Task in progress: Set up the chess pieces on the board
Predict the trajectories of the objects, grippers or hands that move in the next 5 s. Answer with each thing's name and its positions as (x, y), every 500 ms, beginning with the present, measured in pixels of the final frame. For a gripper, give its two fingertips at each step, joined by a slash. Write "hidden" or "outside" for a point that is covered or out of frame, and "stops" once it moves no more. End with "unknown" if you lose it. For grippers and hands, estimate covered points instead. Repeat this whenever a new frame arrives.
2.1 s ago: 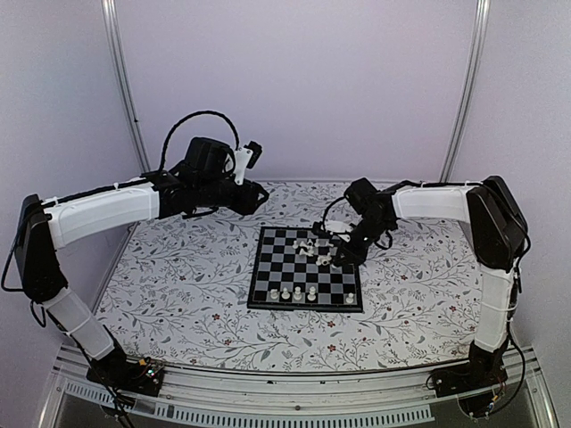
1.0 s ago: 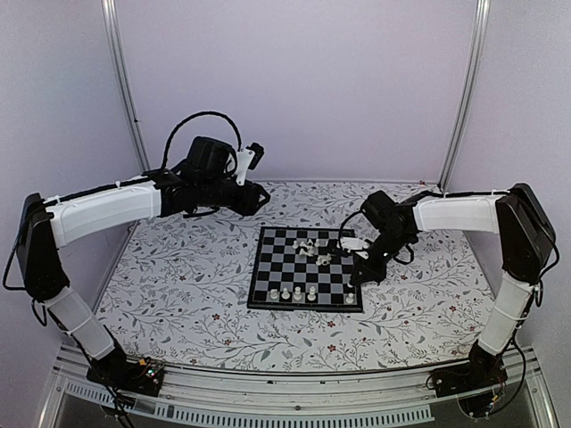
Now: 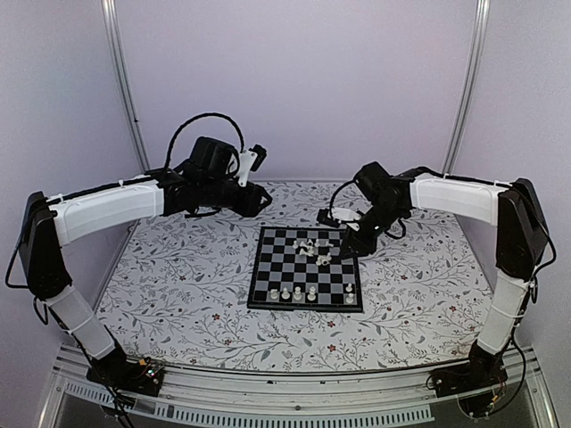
white pawn: (327, 258) (327, 258) (328, 258) (334, 258) (344, 272) (338, 289) (336, 287) stops
robot's right gripper: (341, 258)/(342, 250) (331, 258)/(334, 252) (329, 257)/(331, 253) (334, 256)/(335, 255) (340, 284)/(341, 282) (338, 291)/(338, 288) (335, 289)/(336, 282) (323, 260)/(325, 252) (316, 261)/(318, 254) (316, 261)/(317, 259) (322, 267)/(322, 265)

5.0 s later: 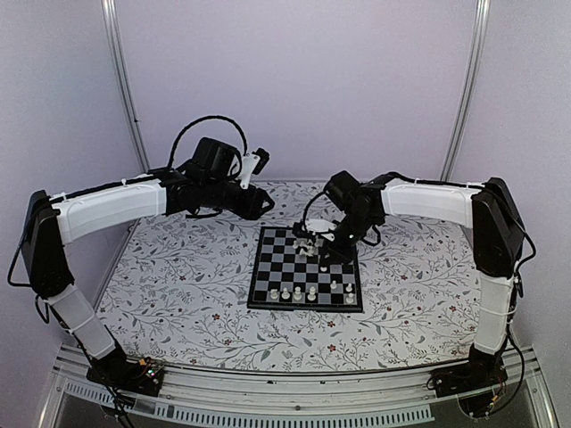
white pawn: (324, 267) (325, 281) stops
white knight: (324, 260) (324, 260) (324, 260) hidden (324, 260) (324, 260) (324, 260) (324, 260) (328, 255) (312, 242) (299, 236)
robot's left gripper: (259, 199)/(273, 206) (259, 200)/(273, 206) (259, 198)/(273, 205) (260, 198)/(274, 205) (260, 198)/(274, 205) (260, 198)/(274, 205) (260, 198)/(274, 205) (260, 201)/(275, 208) (267, 207)/(281, 211) (277, 231)/(284, 224) (285, 234)/(288, 224)
robot's right gripper: (322, 265)/(322, 264) (321, 280)/(321, 279) (322, 286)/(323, 280) (329, 292)/(330, 286) (329, 285)/(331, 277) (322, 252)/(326, 243) (323, 264)/(328, 255) (326, 263)/(329, 258) (331, 262)/(334, 258) (315, 247)/(316, 242) (304, 244)/(305, 240)

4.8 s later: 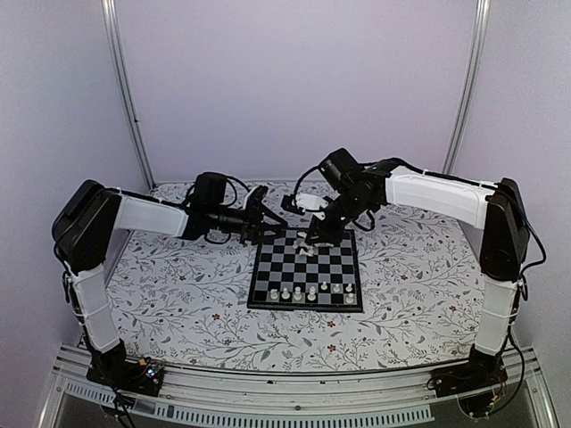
white knight: (303, 235) (294, 236) (294, 236) (294, 236) (293, 236) hidden hidden hidden (336, 295) hidden hidden
robot's left gripper: (283, 234)/(287, 226) (287, 241)/(290, 231) (293, 242)/(294, 238) (293, 243)/(295, 237) (294, 242)/(294, 240) (313, 238)/(315, 238) (330, 268)/(331, 271) (335, 286)/(335, 289) (335, 295)/(336, 297) (336, 300)/(336, 302) (335, 295)/(336, 300)
robot's right gripper: (307, 242)/(309, 237) (299, 245)/(300, 240) (296, 244)/(298, 239) (296, 245)/(297, 240) (296, 250)/(298, 239) (367, 221)/(377, 204) (375, 235)/(387, 221) (373, 240)/(385, 227) (373, 243)/(384, 230) (372, 247)/(384, 234) (371, 247)/(382, 235)

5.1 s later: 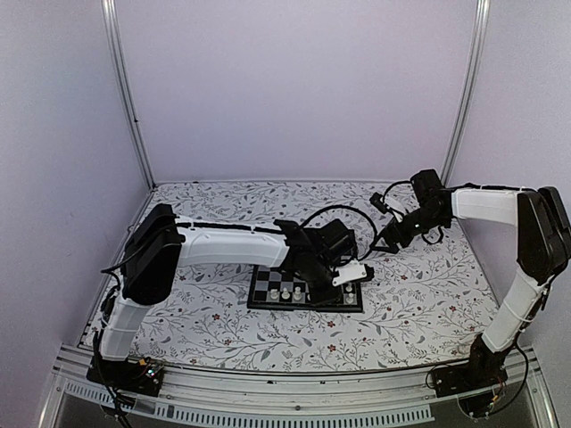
white pawn: hidden (317, 243) (317, 243) (317, 243) (317, 243) (317, 243) (315, 247) (313, 258) (314, 275) (314, 283) (313, 286)
robot's left gripper: (334, 294)/(336, 301) (337, 272)/(340, 283) (297, 180)/(314, 199) (273, 190)/(289, 201) (263, 185)/(284, 191) (266, 186)/(286, 192) stops
robot's right gripper: (371, 247)/(382, 235) (372, 236)/(385, 222) (382, 166)/(400, 146) (323, 223)/(327, 215) (315, 241)/(319, 233) (317, 242)/(317, 241) (320, 232)/(320, 230) (313, 263)/(313, 262) (314, 278)/(314, 276) (312, 285)/(312, 283) (310, 287)/(311, 280)

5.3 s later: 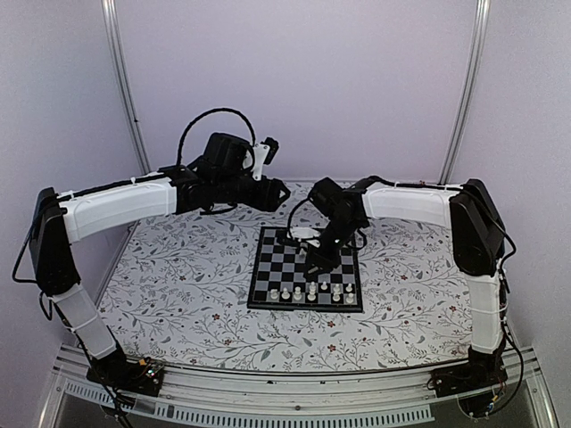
white pawn: hidden (312, 251) (312, 251) (312, 251) (313, 250) (315, 247) (304, 266) (298, 282) stops
robot's right gripper: (307, 276)/(308, 268) (312, 238)/(315, 231) (311, 250)/(314, 244) (311, 247)/(312, 246) (311, 248)/(312, 247) (316, 247)/(317, 245) (307, 266)/(307, 265) (301, 284)/(301, 283) (301, 286)/(302, 279) (313, 255)/(316, 248) (312, 257)/(315, 249)

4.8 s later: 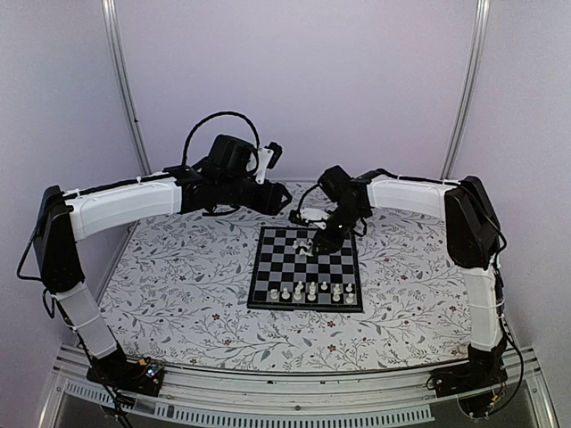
white bishop: (305, 252) (307, 252) (309, 251) (310, 246) (310, 243) (309, 240) (309, 239) (310, 233) (307, 208) (310, 192) (316, 190)
robot's left gripper: (270, 192)/(290, 199) (269, 192)/(289, 199) (269, 192)/(289, 199) (275, 207)/(290, 206) (296, 227)/(306, 223) (301, 239)/(308, 234) (302, 237)/(309, 233) (305, 235)/(308, 232) (301, 208)/(304, 206) (305, 194)/(307, 192) (310, 190)/(313, 188)
robot's right gripper: (314, 255)/(317, 247) (310, 258)/(313, 251) (310, 258)/(311, 256) (317, 248)/(317, 246) (314, 237)/(315, 235) (313, 236)/(314, 234) (312, 239)/(313, 237) (312, 241)/(315, 233) (332, 177)/(337, 173) (320, 191)/(323, 193) (317, 190)/(317, 193)

